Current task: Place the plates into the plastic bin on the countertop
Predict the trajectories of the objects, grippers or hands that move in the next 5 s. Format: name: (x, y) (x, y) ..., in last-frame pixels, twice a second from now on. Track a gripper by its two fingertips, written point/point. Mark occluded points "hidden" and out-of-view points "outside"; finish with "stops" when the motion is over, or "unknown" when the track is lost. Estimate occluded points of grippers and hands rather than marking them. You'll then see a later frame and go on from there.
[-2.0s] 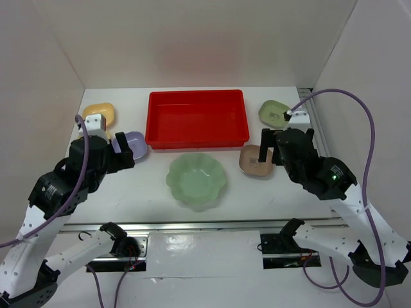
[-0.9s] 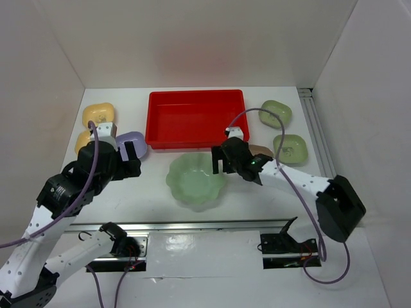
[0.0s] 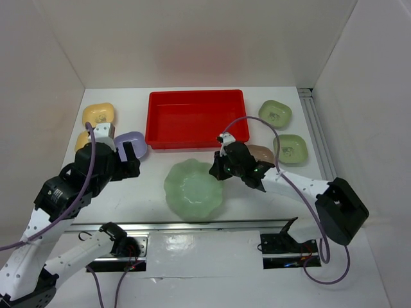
large green scalloped plate: (194, 189) (193, 137) (201, 108) (194, 109) stops
brown square plate: (256, 160) (256, 160) (256, 160) (256, 160) (256, 160) (256, 160) (256, 160) (256, 160) (255, 161) (249, 179) (219, 115)
robot's left gripper: (113, 163)/(139, 160) (115, 163)/(142, 160) (121, 170)/(146, 169) (123, 173)/(147, 172) (124, 174)/(148, 174) (156, 175)/(176, 174) (221, 166)/(241, 170) (233, 158)/(250, 161) (236, 162)/(240, 163) (231, 175)/(231, 175) (203, 119)/(203, 119)
robot's right gripper: (211, 171)/(211, 171) (211, 125)/(211, 125) (220, 100)/(220, 100) (212, 99)/(216, 102) (216, 93)/(225, 99) (230, 93)/(249, 100) (264, 109)/(288, 117) (273, 117)/(298, 124) (277, 116)/(303, 123) (281, 115)/(307, 122) (281, 115)/(307, 122)

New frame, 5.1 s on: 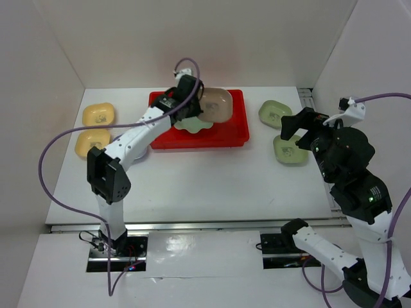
brown square plate: (215, 105) (194, 99) (194, 114) stops
green square plate: (275, 114) (275, 114) (275, 114) (275, 114) (275, 114) (275, 114) (277, 113) (280, 104) (272, 87) (226, 82) (202, 96)
robot's left gripper: (196, 110)/(196, 110) (176, 108)/(176, 108) (174, 111)/(191, 107) (168, 108)/(190, 102) (174, 154)/(198, 155) (161, 157)/(185, 159) (159, 159)/(183, 161) (158, 162)/(182, 164) (157, 163)/(181, 164) stops
robot's right gripper: (282, 115)/(308, 122) (282, 115)/(309, 122) (280, 116)/(306, 122) (264, 120)/(286, 127) (280, 101)/(298, 110) (283, 112)/(299, 120) (289, 124)/(291, 125) (294, 116)/(294, 116) (294, 103)/(294, 103) (243, 89)/(243, 89) (215, 110)/(215, 110)

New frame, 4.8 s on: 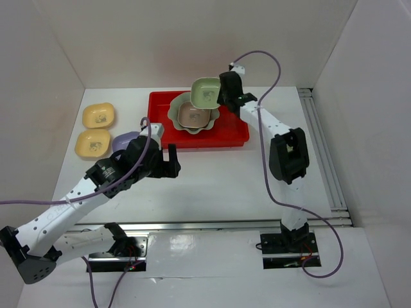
green square plate: (207, 93) (196, 101) (193, 114) stops
green square plate: (290, 149) (290, 149) (290, 149) (290, 149) (290, 149) (290, 149) (290, 146) (277, 117) (219, 93) (196, 99) (195, 106)
robot's left gripper: (156, 164)/(180, 165) (155, 164)/(178, 165) (155, 163)/(178, 164) (156, 164)/(179, 166) (162, 166)/(184, 168) (162, 166)/(183, 167) (161, 165)/(182, 167) (157, 163)/(179, 164) (146, 162)/(169, 159) (127, 164)/(150, 158) (126, 168)/(148, 160)
robot's right gripper: (223, 97)/(223, 97) (207, 104)/(208, 104) (199, 102)/(215, 105) (272, 120)/(294, 129) (299, 146)/(315, 161) (299, 159)/(310, 172) (305, 157)/(305, 157) (301, 122)/(301, 122) (241, 95)/(241, 95) (211, 94)/(211, 94) (211, 99)/(212, 99)

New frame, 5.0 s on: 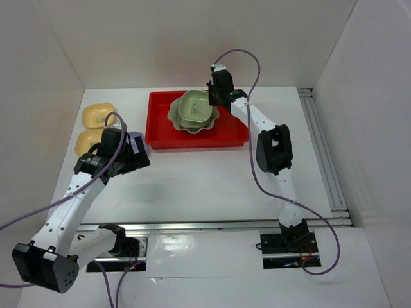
purple square plate: (130, 146) (130, 146) (130, 146) (130, 146) (130, 146) (128, 156) (118, 128) (154, 102) (191, 94) (200, 106) (194, 114)
robot's left gripper: (126, 168)/(148, 160) (126, 167)/(148, 159) (122, 172)/(140, 158) (118, 168)/(132, 151) (115, 169)/(124, 153) (117, 166)/(118, 166) (108, 162)/(108, 161) (141, 114)/(141, 114) (176, 106)/(176, 105) (187, 116)/(187, 115) (181, 120)/(189, 109)
robot's right gripper: (211, 99)/(211, 99) (196, 97)/(215, 96) (213, 94)/(235, 93) (203, 139)/(220, 134) (201, 138)/(218, 132) (202, 137)/(219, 131) (201, 139)/(218, 133) (236, 117)/(256, 118) (248, 121)/(268, 123) (250, 122)/(271, 125) (251, 122)/(272, 125)

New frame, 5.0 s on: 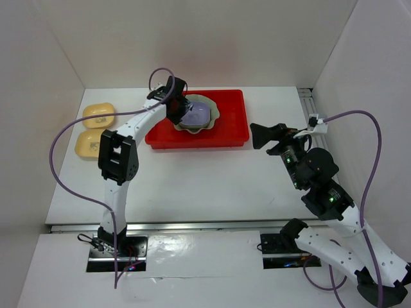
yellow square plate: (92, 143) (92, 143) (92, 143) (92, 143) (92, 151) (105, 125) (177, 111) (190, 109) (193, 112) stops
robot's left gripper: (179, 120)/(189, 109) (109, 122)/(121, 103) (98, 135)/(114, 123) (103, 148)/(117, 139) (108, 150)/(110, 149) (120, 115)/(121, 114) (193, 106)/(194, 106) (202, 106)/(204, 106) (202, 108)/(207, 107) (172, 84)/(194, 81) (103, 112)/(120, 102)
robot's right gripper: (251, 122)/(272, 125) (236, 128)/(257, 128) (228, 138)/(247, 135) (230, 138)/(249, 134) (229, 138)/(248, 134) (228, 138)/(248, 135) (250, 126)/(270, 126) (252, 128)/(273, 128) (250, 127)/(271, 128) (247, 128)/(268, 128) (229, 143)/(249, 138)

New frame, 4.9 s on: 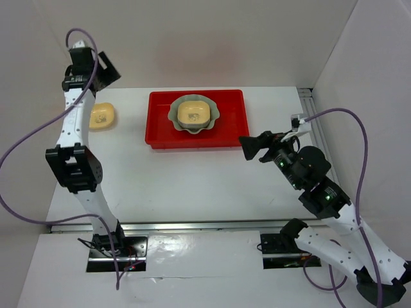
yellow square plate: (98, 116) (98, 116) (101, 117) (101, 119) (117, 110) (173, 104) (195, 105) (195, 106) (194, 112) stops
robot's left gripper: (100, 86)/(118, 75) (106, 108)/(122, 100) (110, 122)/(126, 114) (111, 120)/(113, 119) (116, 96)/(116, 96) (197, 88)/(197, 88) (206, 97)/(206, 97) (204, 94)/(204, 94) (194, 104)/(208, 101) (156, 109)/(180, 105) (98, 167)/(125, 162)
robot's right gripper: (238, 135)/(259, 133) (222, 154)/(240, 147) (222, 157)/(240, 149) (222, 156)/(240, 149) (226, 152)/(244, 146) (247, 131)/(268, 129) (248, 137)/(270, 135) (243, 139)/(265, 137) (239, 139)/(261, 137) (247, 131)/(272, 131) (263, 138)/(288, 139)

